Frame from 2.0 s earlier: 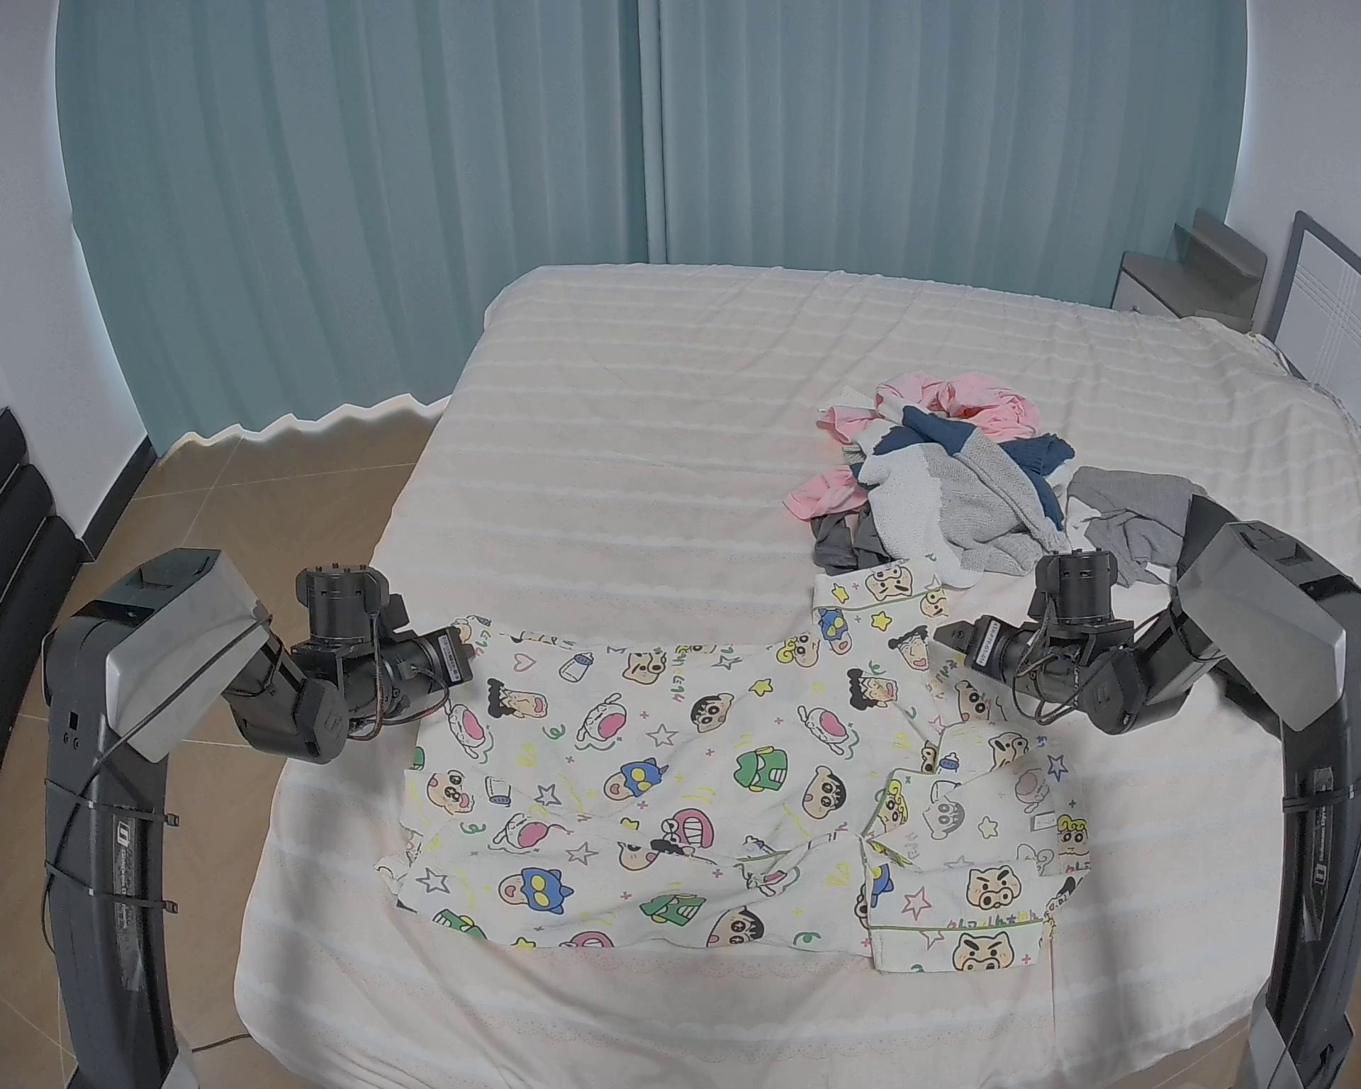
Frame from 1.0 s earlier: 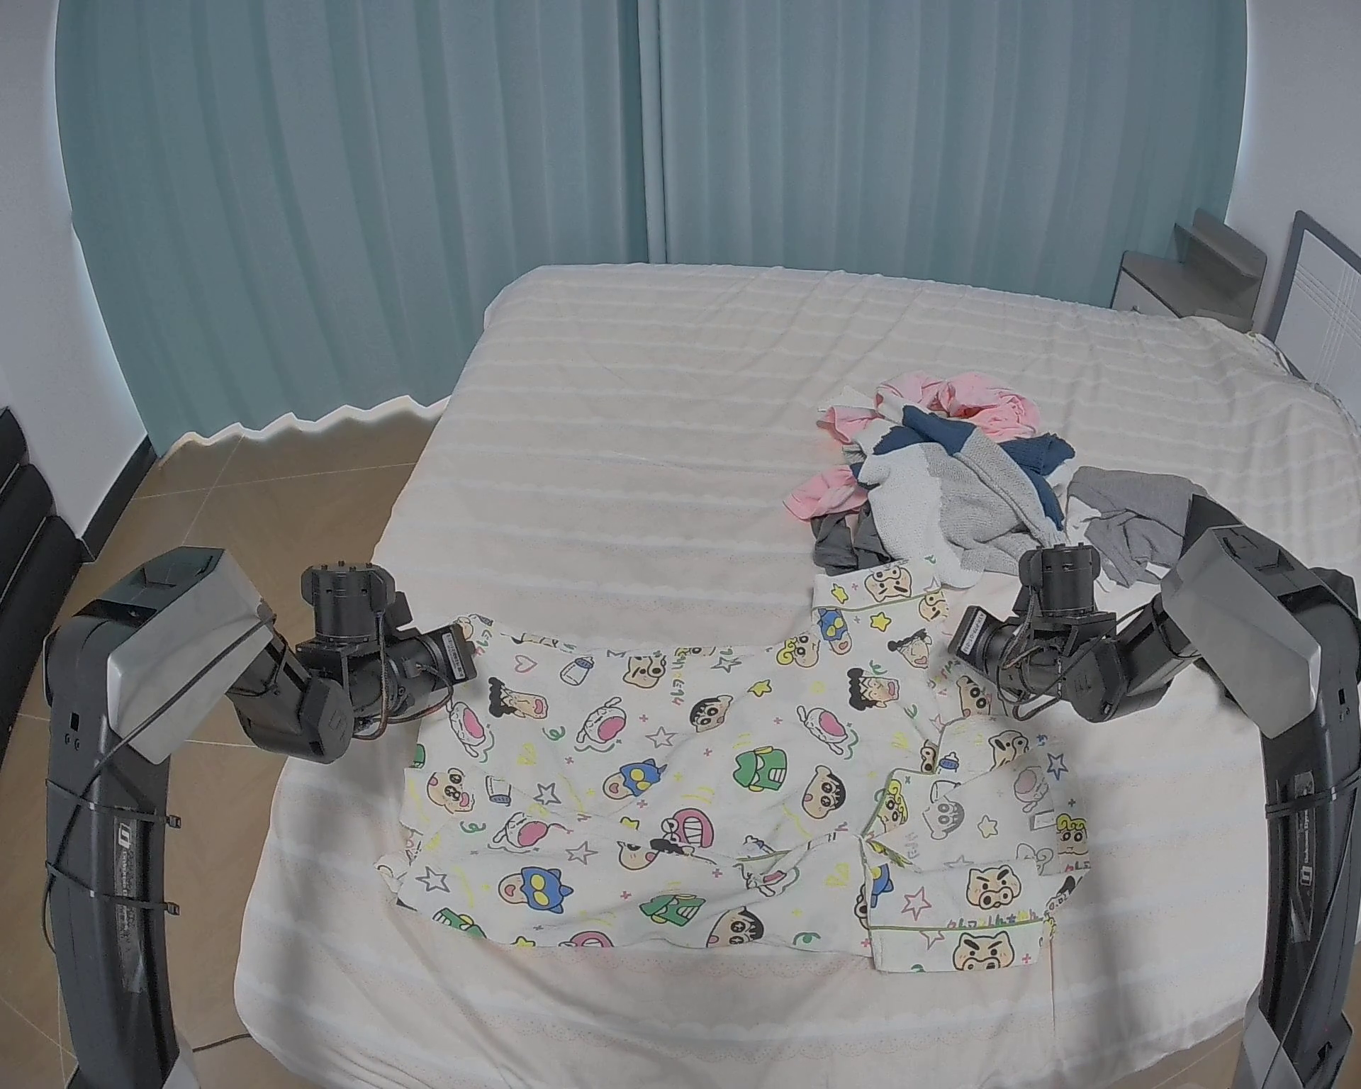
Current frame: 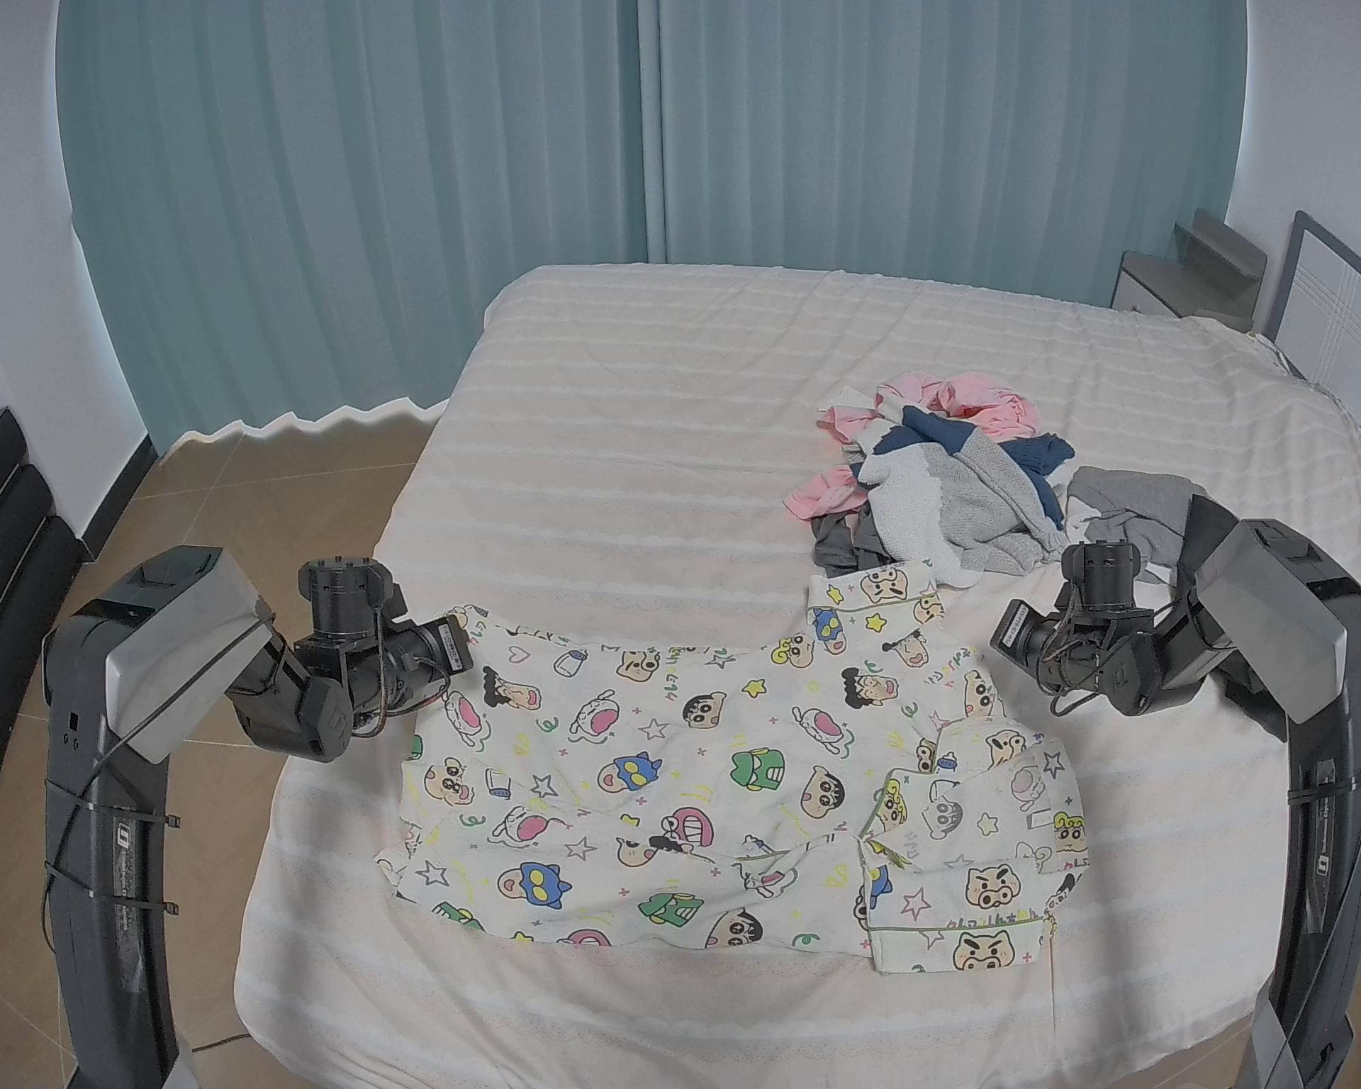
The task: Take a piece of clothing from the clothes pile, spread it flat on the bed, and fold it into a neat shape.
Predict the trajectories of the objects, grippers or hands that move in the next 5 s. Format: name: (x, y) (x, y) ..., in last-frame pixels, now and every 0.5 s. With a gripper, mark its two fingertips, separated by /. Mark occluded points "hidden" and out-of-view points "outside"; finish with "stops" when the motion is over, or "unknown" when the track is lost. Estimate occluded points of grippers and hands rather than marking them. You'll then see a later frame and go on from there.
robot's left gripper: (452, 631)/(455, 630) (452, 631)/(455, 630) (455, 636)/(458, 635) (453, 630)/(456, 629) (441, 613)/(444, 612) (431, 608)/(434, 607) (426, 617)/(429, 616) stops
robot's right gripper: (993, 631)/(996, 633) (932, 605)/(986, 645) (896, 620)/(938, 648) (921, 622)/(924, 623) (950, 603)/(952, 605) (965, 603)/(967, 605) (960, 628)/(962, 630) (926, 602)/(975, 648) (895, 620)/(933, 653) (924, 622)/(927, 624) (955, 628)/(957, 630)

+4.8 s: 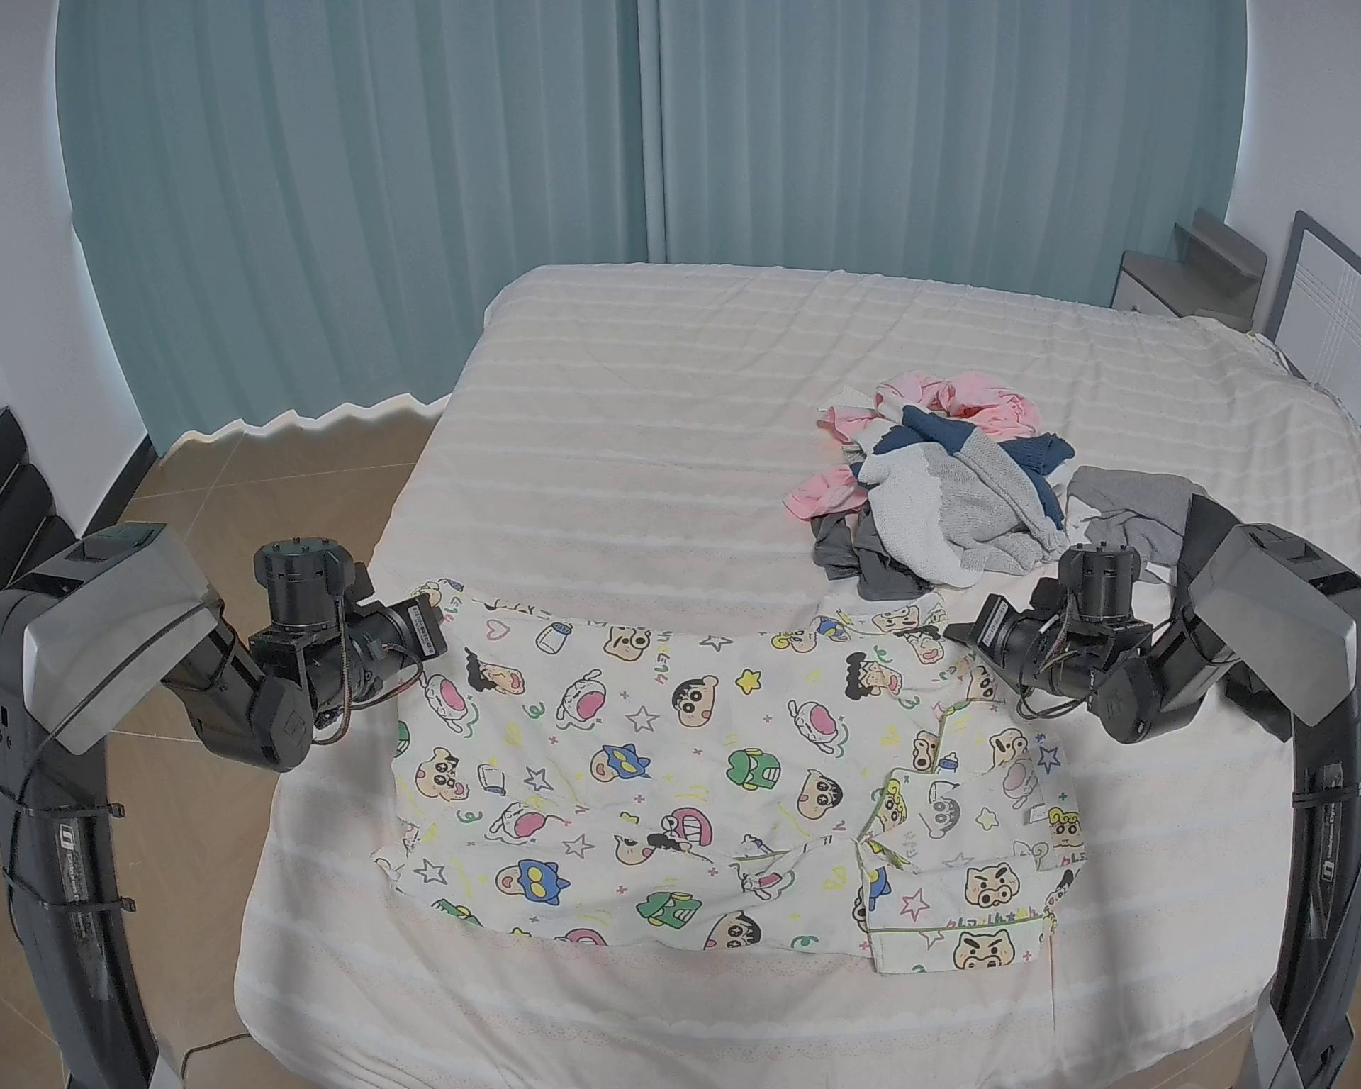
white cartoon-print shirt: (736, 774) (732, 790) (734, 817) (737, 840) (741, 854) stops
robot's left gripper: (425, 610)/(428, 608) (413, 615)/(416, 614) (410, 672)/(413, 672) (404, 731)/(407, 731) (409, 778)/(412, 778) (415, 825)/(420, 825) (371, 815)/(442, 800) (323, 768)/(378, 724) (367, 809)/(377, 727) (373, 860)/(387, 784) (374, 864)/(389, 788)
robot's right gripper: (946, 622)/(949, 624) (963, 644)/(965, 646) (975, 705)/(977, 706) (981, 764)/(984, 764) (981, 820)/(983, 820) (982, 830)/(986, 830) (974, 814)/(1032, 819) (1040, 751)/(1093, 766) (983, 696)/(1040, 722) (907, 692)/(968, 718) (904, 716)/(965, 741)

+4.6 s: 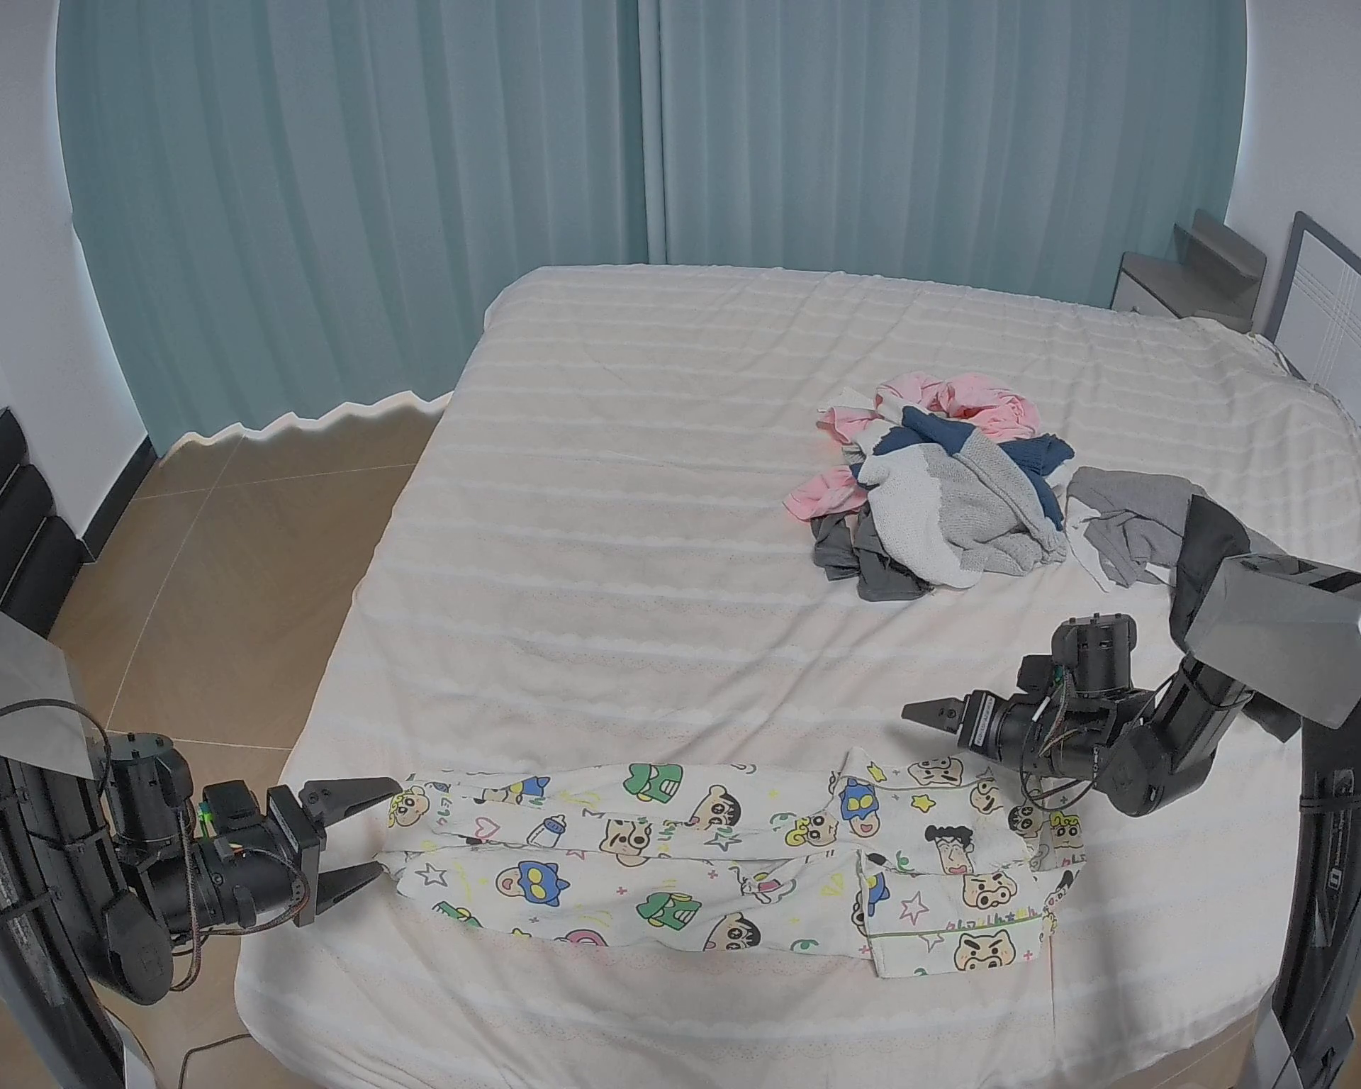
robot's left gripper: (373, 862)/(388, 786) (374, 864)/(389, 788) (374, 864)/(389, 788) (374, 864)/(389, 788) (374, 864)/(389, 788) (374, 864)/(389, 788) (374, 864)/(389, 788) (368, 859)/(389, 789) (372, 793)/(415, 728) (400, 802)/(441, 715) (418, 808)/(456, 714)
robot's right gripper: (904, 702)/(965, 728) (905, 720)/(966, 745) (907, 732)/(967, 757) (936, 744)/(940, 745) (941, 723)/(944, 725) (950, 719)/(953, 720) (958, 724)/(961, 725) (953, 729)/(1000, 746) (1049, 660)/(1109, 697) (1149, 632)/(1197, 682) (1183, 630)/(1220, 686)

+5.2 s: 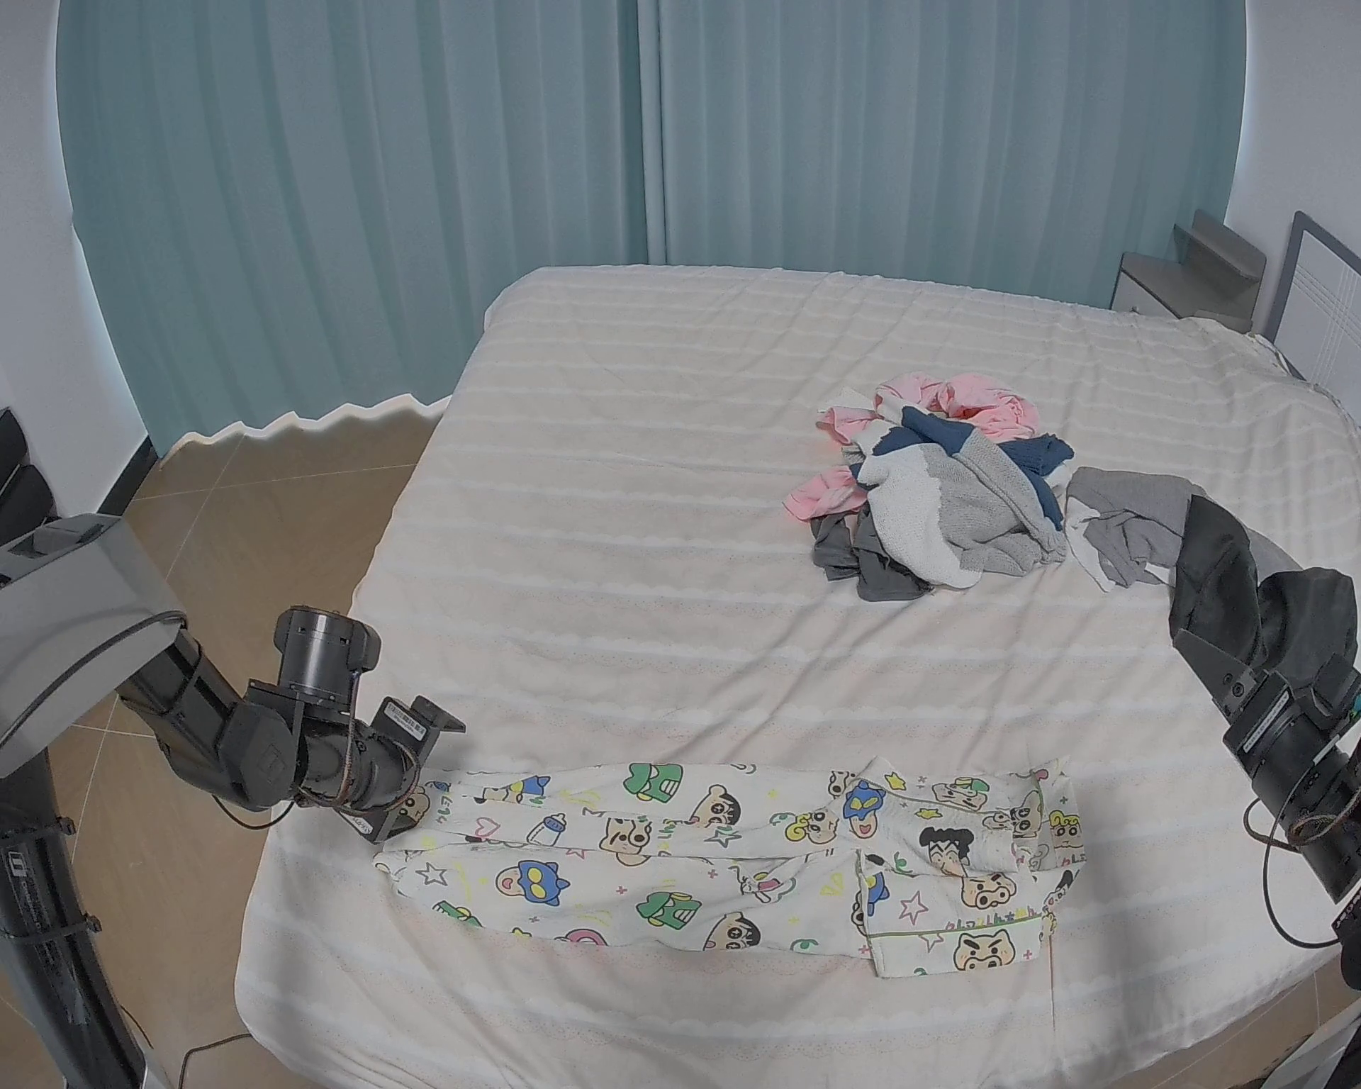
robot's left gripper: (408, 814)/(453, 726) (409, 817)/(457, 741) (430, 788)/(432, 785) (372, 789)/(410, 736) (375, 806)/(432, 735) (390, 810)/(450, 741) (412, 780)/(415, 777) (402, 725)/(405, 722) (394, 717)/(397, 714) (393, 770)/(397, 768) (401, 831)/(404, 830)

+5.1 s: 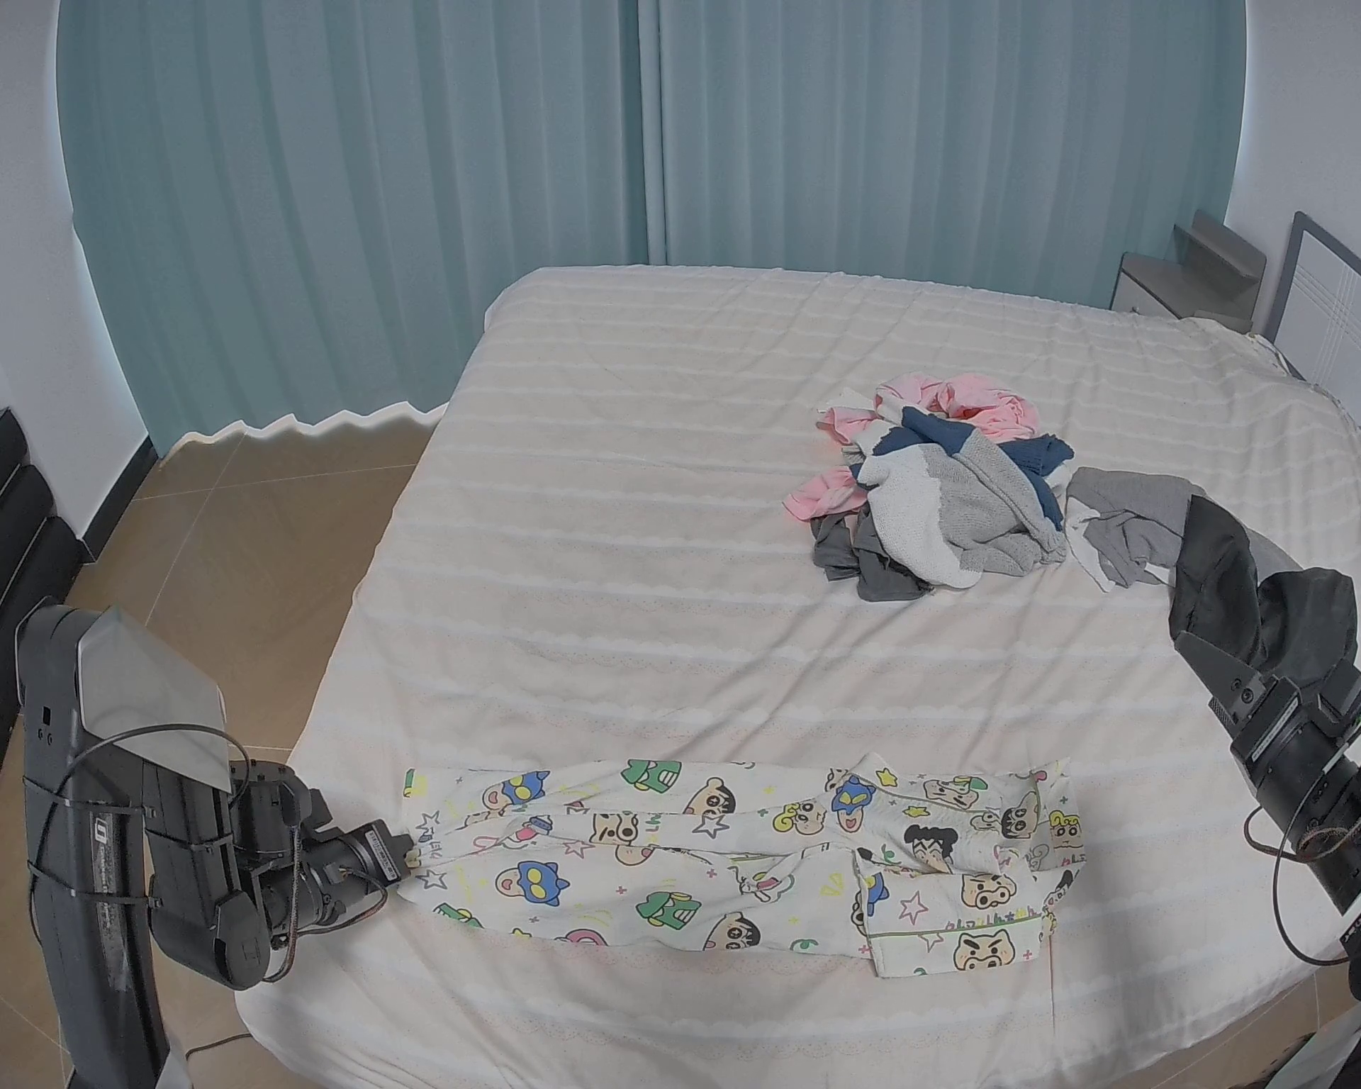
white cartoon-print shirt: (740, 859) (740, 859) (740, 859) (740, 859) (740, 859) (740, 859) (740, 859) (741, 859) (739, 858) (709, 853) (626, 838)
robot's left gripper: (401, 839)/(404, 837) (387, 850)/(405, 842) (349, 824)/(408, 789) (365, 833)/(435, 830) (397, 824)/(469, 824) (387, 818)/(456, 819) (391, 828)/(460, 828) (424, 834)/(467, 835) (441, 835)/(445, 835) (376, 788)/(380, 787) (289, 754)/(292, 752)
robot's right gripper: (1188, 630)/(1218, 689) (1189, 645)/(1219, 704) (1211, 657)/(1236, 715) (1225, 648)/(1246, 707) (1226, 681)/(1247, 733) (1252, 696)/(1263, 743) (1266, 696)/(1274, 742) (1276, 729)/(1279, 767) stops

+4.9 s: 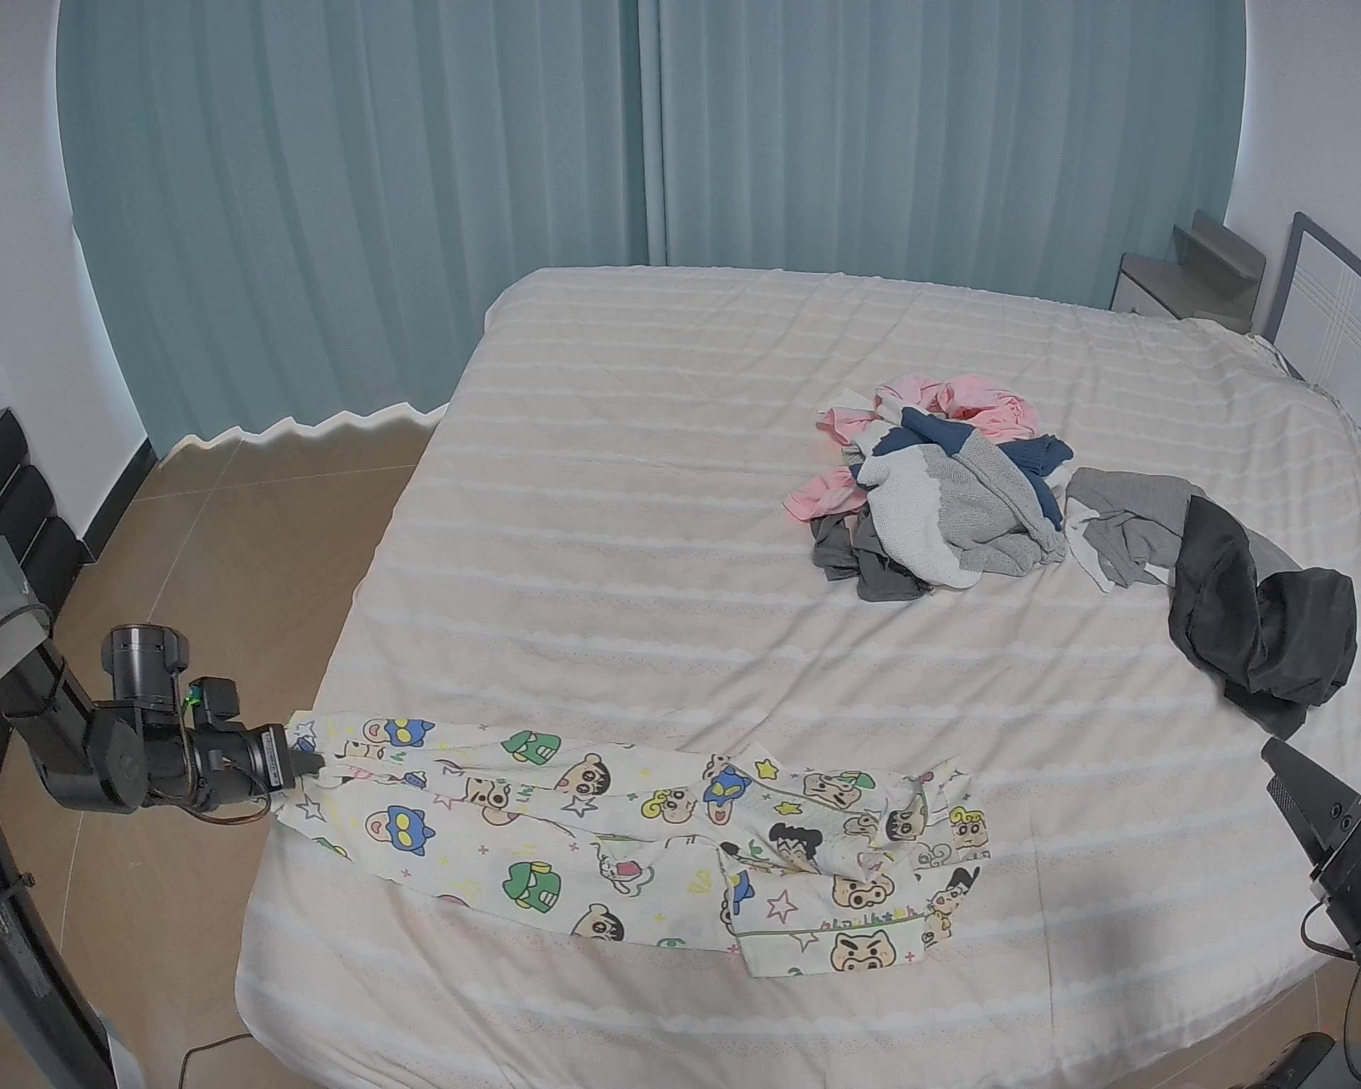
white cartoon-print shirt: (644, 842) (550, 821) (549, 817) (570, 818) (591, 819) (623, 825) (648, 834) (655, 842) stops
robot's left gripper: (311, 761)/(314, 760) (210, 723)/(213, 721) (209, 699)/(212, 697) (332, 675)/(337, 673) (540, 712)/(547, 711) (703, 751)/(710, 750) (733, 763)/(753, 762) (676, 741)/(799, 726) (544, 806)/(654, 766) (434, 856)/(506, 802) (427, 899)/(480, 840)
robot's right gripper: (1277, 734)/(1278, 771) (1277, 734)/(1278, 772) (1276, 735)/(1277, 772) (1277, 734)/(1278, 772) (1281, 735)/(1279, 771) (1287, 734)/(1283, 769) (1288, 734)/(1284, 769) (1292, 735)/(1286, 768) (1259, 740)/(1255, 771) (1031, 670)/(1077, 730) (803, 720)/(878, 769)

